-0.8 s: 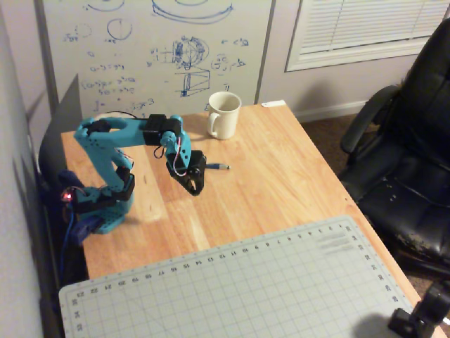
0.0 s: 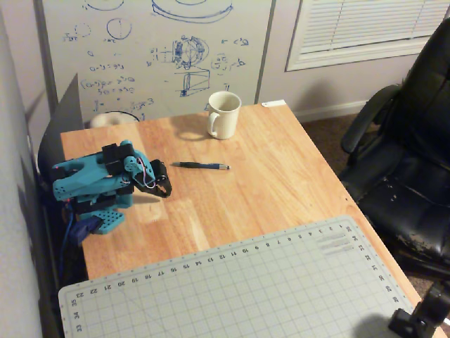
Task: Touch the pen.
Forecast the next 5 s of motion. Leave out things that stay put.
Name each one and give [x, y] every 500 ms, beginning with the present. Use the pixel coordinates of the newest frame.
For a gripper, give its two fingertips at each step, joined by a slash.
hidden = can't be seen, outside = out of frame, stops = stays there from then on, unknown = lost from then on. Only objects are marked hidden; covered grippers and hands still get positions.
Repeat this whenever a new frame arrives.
robot gripper: [166, 197]/[169, 195] [166, 197]/[169, 195] [166, 197]/[169, 195] [174, 182]/[178, 179] [185, 162]/[189, 161] [195, 152]/[198, 151] [196, 160]/[199, 159] stops

